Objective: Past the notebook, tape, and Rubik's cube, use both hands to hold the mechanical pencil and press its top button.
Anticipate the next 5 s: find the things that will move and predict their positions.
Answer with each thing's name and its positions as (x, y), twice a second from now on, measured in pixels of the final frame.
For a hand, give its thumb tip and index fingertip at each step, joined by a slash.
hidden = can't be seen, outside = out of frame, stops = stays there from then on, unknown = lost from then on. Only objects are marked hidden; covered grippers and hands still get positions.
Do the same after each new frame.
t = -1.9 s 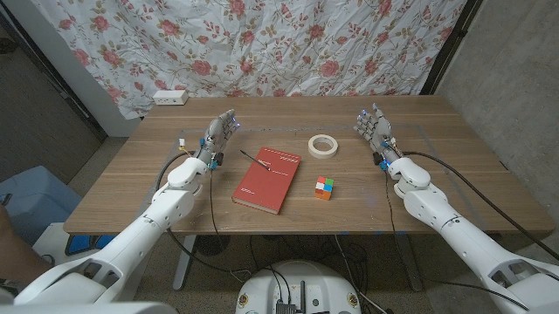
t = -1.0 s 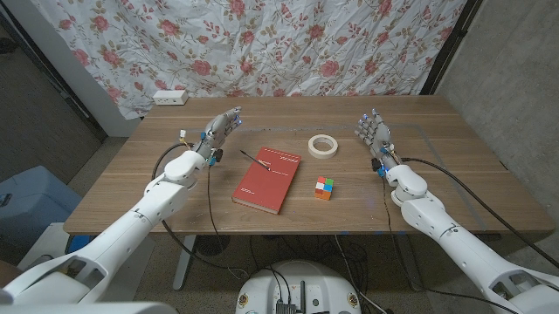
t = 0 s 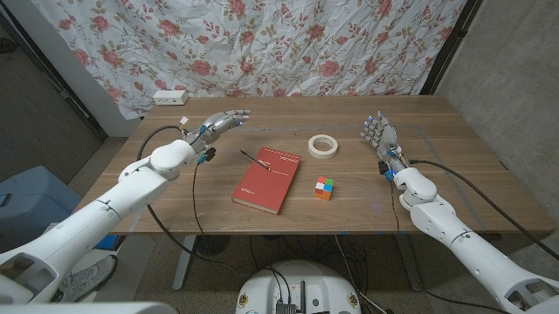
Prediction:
left robot hand: (241, 119)/(250, 111) (246, 125)/(252, 116) (249, 132)/(252, 122) (246, 139)/(251, 126) (242, 146)/(250, 131) (238, 151)/(248, 134) (237, 154)/(249, 138) (238, 156)/(250, 143) (241, 159)/(253, 147) (243, 161)/(254, 151) (246, 162)/(255, 154)

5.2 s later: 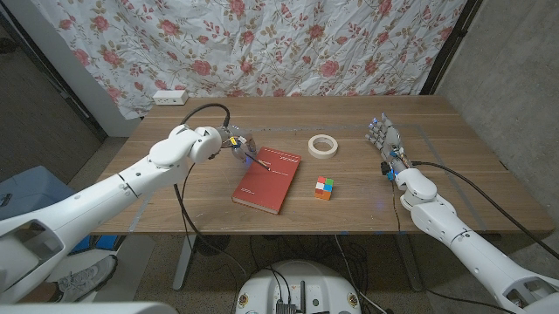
dark mechanical pencil: (255, 160) (255, 160) (255, 160) (255, 160) (256, 160) (256, 160) (256, 160) (255, 160) (256, 158) (259, 154) (262, 151)
left robot hand: (246, 162)/(255, 154) (246, 161)/(253, 155) (246, 160)/(252, 155) (247, 159)/(253, 155) (248, 158)/(253, 155) (249, 158)/(253, 155) (247, 158)/(252, 155) (246, 158)/(250, 154) (245, 156)/(249, 152) (247, 154)/(251, 150) (250, 151)/(254, 147)

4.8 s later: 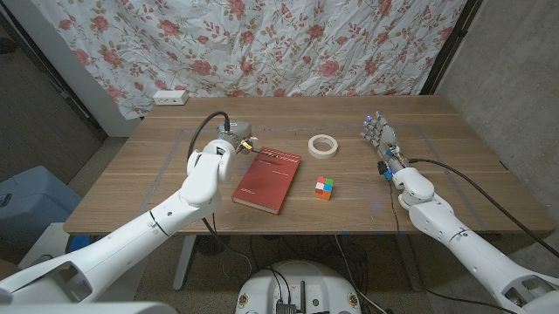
dark mechanical pencil: (260, 153) (266, 149) (271, 145) (278, 141) (286, 138) (294, 136) (299, 133) (302, 132) (305, 132) stops
left robot hand: (248, 153)/(252, 148) (253, 150)/(257, 145) (258, 147)/(262, 142) (264, 144)/(268, 140) (272, 143)/(276, 138) (280, 141)/(284, 137) (287, 141)/(290, 135) (291, 141)/(294, 135) (294, 141)/(296, 135) stops
right robot hand: (377, 113)/(369, 117) (374, 111)/(366, 115) (371, 109)/(363, 112) (367, 111)/(360, 109) (362, 117)/(359, 106) (356, 122)/(356, 103) (351, 121)/(350, 102) (348, 121)/(346, 104) (344, 121)/(341, 106) (340, 122)/(337, 108) (336, 124)/(333, 110)

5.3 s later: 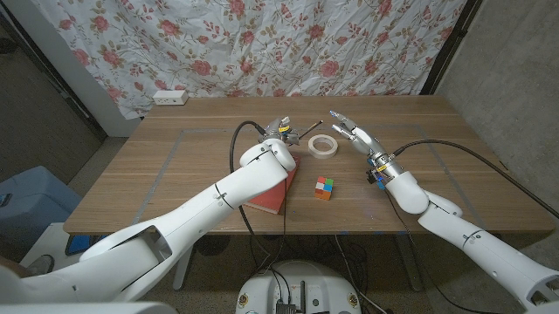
right robot hand: (333, 126)/(330, 112) (330, 128)/(327, 113) (326, 129)/(324, 115) (325, 131)/(322, 117) (324, 131)/(321, 119) (326, 131)/(322, 118) (330, 128)/(326, 116) (333, 125)/(331, 113) (335, 127)/(331, 114) (333, 129)/(330, 116) (331, 130)/(327, 117)

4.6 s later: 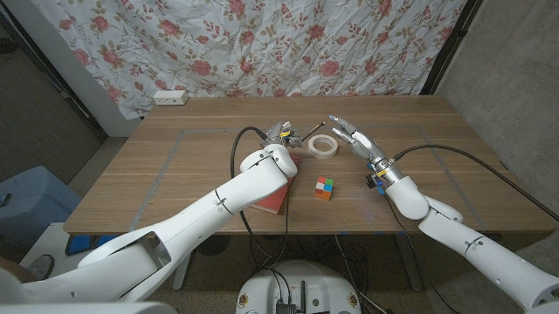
right robot hand: (333, 129)/(329, 116) (331, 130)/(327, 117) (328, 130)/(324, 119) (327, 131)/(322, 120) (326, 132)/(321, 120) (326, 132)/(321, 120) (325, 133)/(321, 120) (323, 134)/(317, 124) (325, 132)/(319, 122) (329, 129)/(324, 119) (334, 126)/(328, 115)

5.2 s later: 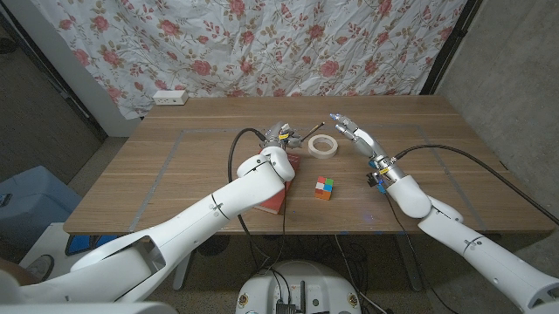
right robot hand: (335, 126)/(330, 114) (336, 126)/(331, 114) (334, 127)/(328, 114) (331, 128)/(324, 117) (328, 129)/(322, 120) (329, 129)/(323, 120) (330, 130)/(324, 120) (330, 131)/(323, 121) (329, 132)/(322, 121) stops

